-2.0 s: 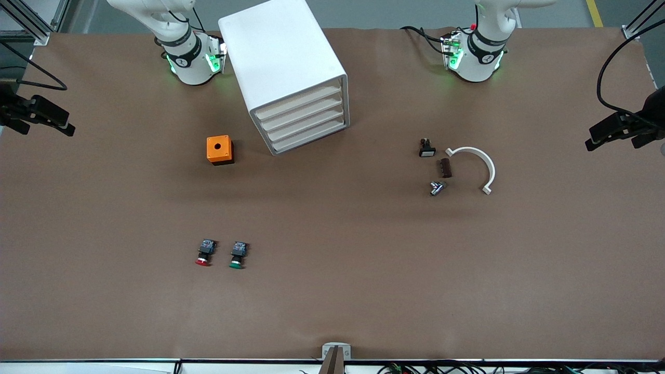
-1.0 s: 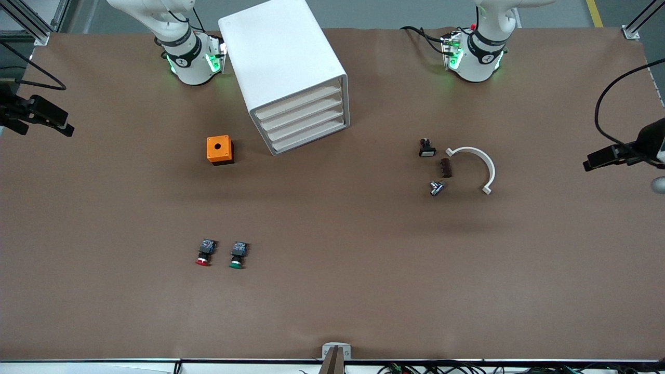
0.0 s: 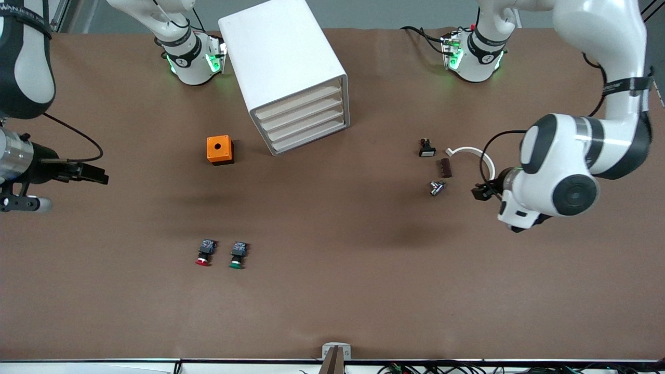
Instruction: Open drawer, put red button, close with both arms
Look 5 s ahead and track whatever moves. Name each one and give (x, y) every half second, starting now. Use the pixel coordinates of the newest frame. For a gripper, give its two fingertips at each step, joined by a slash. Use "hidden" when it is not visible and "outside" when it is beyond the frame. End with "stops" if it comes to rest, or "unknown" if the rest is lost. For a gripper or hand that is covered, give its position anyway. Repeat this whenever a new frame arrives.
red push button: (206, 252) (206, 252) (206, 252) (206, 252) (206, 252) (205, 252) (203, 252) (198, 250) (181, 237) (179, 214) (181, 188)
robot's left gripper: (479, 187)/(509, 172) (421, 181)/(445, 160) (380, 179)/(395, 151) (349, 168)/(354, 139) (337, 162)/(337, 137) (331, 142)/(331, 130) (324, 126)/(323, 116) (320, 116)/(320, 107) (316, 105)/(316, 97) (315, 97)/(314, 93) (318, 103)/(318, 101)
robot's right gripper: (70, 178)/(106, 180) (126, 210)/(158, 215) (165, 231)/(194, 239) (185, 239)/(210, 249) (191, 241)/(215, 250) (194, 242)/(216, 250) (200, 245)/(211, 249) (197, 244)/(208, 248) (180, 230)/(192, 234) (170, 198)/(183, 205) (179, 170)/(191, 179)

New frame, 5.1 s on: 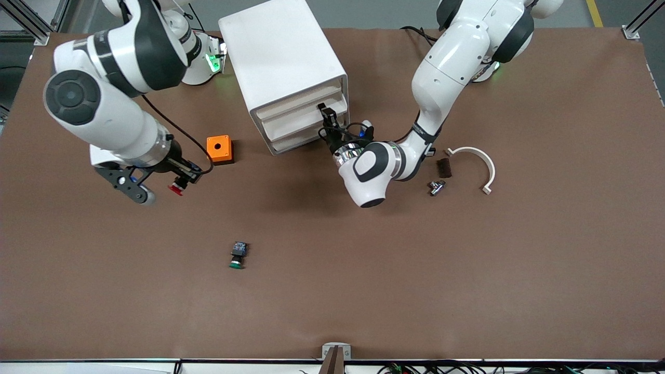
red push button: (181, 183) (228, 172) (263, 159) (289, 148) (315, 137) (329, 132) stops
white cabinet drawer: (287, 79) (294, 93) (299, 106) (301, 110) (303, 113) stops
robot's left gripper: (320, 106)/(319, 104) (329, 121)/(329, 119) (337, 133)/(337, 131) (343, 141)/(343, 138) (347, 160)/(352, 142) (352, 182)/(365, 157) (365, 199)/(381, 173) (377, 212)/(396, 188) (387, 228)/(408, 206) (375, 231)/(400, 213) (358, 214)/(385, 199)
robot's right gripper: (185, 168)/(197, 177) (232, 159)/(242, 169) (268, 147)/(277, 157) (307, 137)/(314, 147) (326, 127)/(332, 137) (334, 124)/(340, 134) (332, 120)/(344, 140) (275, 145)/(300, 165) (155, 168)/(189, 177) (77, 170)/(114, 171) (42, 168)/(82, 169)

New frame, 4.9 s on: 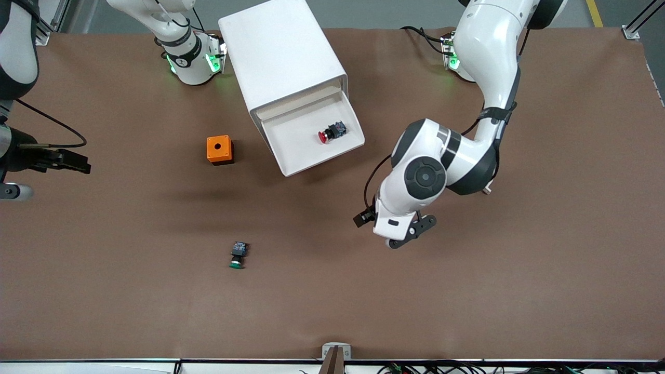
white cabinet drawer: (303, 115) (303, 115) (303, 115) (300, 108) (291, 89) (286, 76) stops
robot's left gripper: (362, 219)/(388, 203) (341, 203)/(368, 189) (322, 184)/(349, 172) (308, 167)/(335, 157) (295, 150)/(322, 140) (287, 137)/(313, 126) (284, 130)/(309, 119) (283, 131)/(308, 120) (290, 152)/(317, 138) (338, 170)/(368, 155) (412, 172)/(447, 158)
robot's right gripper: (47, 168)/(87, 170) (38, 168)/(79, 170) (28, 168)/(70, 170) (29, 158)/(70, 159) (32, 150)/(73, 150) (33, 146)/(74, 147) (44, 148)/(85, 148) (31, 146)/(73, 147) (32, 138)/(73, 140) stops

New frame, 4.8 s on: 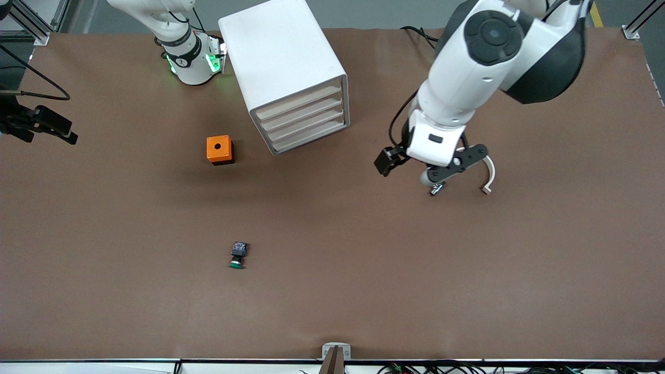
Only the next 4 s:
robot's left gripper: (384, 173)/(416, 157) (468, 167)/(506, 158) (522, 160)/(562, 157) (546, 149)/(583, 149) (559, 148)/(597, 148) (592, 140)/(640, 140) stops
robot's right gripper: (34, 139)/(75, 141) (39, 139)/(79, 141) (46, 140)/(87, 140) stops

